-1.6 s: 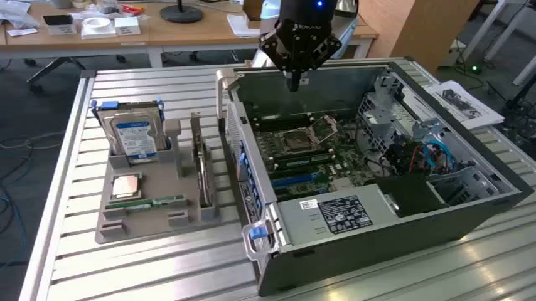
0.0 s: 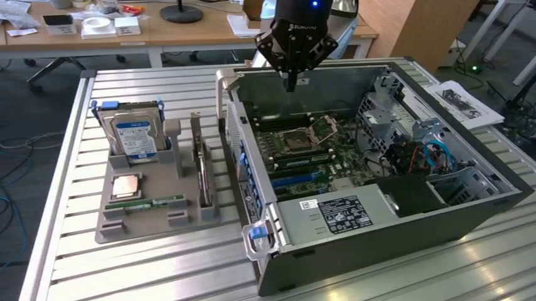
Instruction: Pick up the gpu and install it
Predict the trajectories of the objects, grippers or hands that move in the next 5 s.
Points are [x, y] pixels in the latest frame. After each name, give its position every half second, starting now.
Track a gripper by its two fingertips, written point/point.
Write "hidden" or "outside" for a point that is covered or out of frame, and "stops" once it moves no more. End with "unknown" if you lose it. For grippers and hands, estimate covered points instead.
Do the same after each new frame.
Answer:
black two-finger robot gripper: [288, 91]/[292, 91] [285, 91]/[289, 91] [282, 92]/[286, 92] [278, 92]/[282, 92] [275, 93]/[280, 93] [272, 93]/[277, 93] [269, 94]/[273, 94] [265, 94]/[270, 94] [262, 94]/[266, 94] [259, 95]/[263, 95] [255, 95]/[259, 95]

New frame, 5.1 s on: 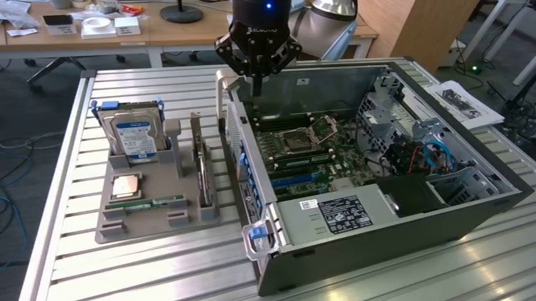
black two-finger robot gripper: [255, 95]/[259, 95] [250, 96]/[255, 96] [246, 96]/[250, 96] [241, 97]/[246, 97] [236, 98]/[240, 98] [230, 98]/[235, 98] [225, 99]/[230, 99] [219, 100]/[224, 100] [215, 100]/[220, 100] stops

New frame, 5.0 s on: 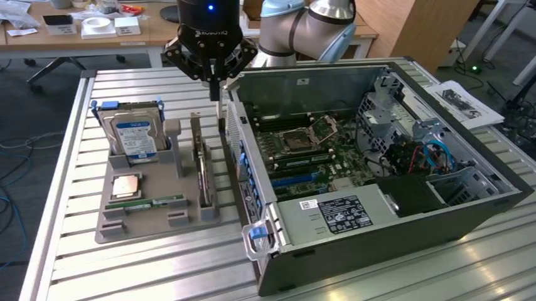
black two-finger robot gripper: [213, 100]/[218, 100] [211, 100]/[216, 100] [209, 100]/[214, 100] [206, 101]/[211, 101] [202, 102]/[207, 101] [200, 103]/[205, 102] [200, 104]/[205, 104] [201, 106]/[206, 106] [201, 108]/[206, 108] [201, 110]/[206, 110] [201, 112]/[206, 112]

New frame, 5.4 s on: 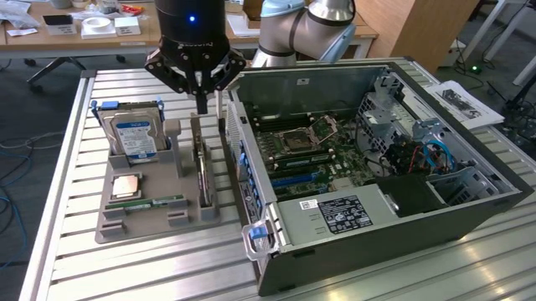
black two-finger robot gripper: [199, 113]/[205, 113] [193, 114]/[198, 114] [188, 115]/[193, 115] [186, 115]/[191, 115] [184, 115]/[191, 115] [181, 115]/[194, 115] [178, 115]/[197, 114] [174, 115]/[200, 114] stops

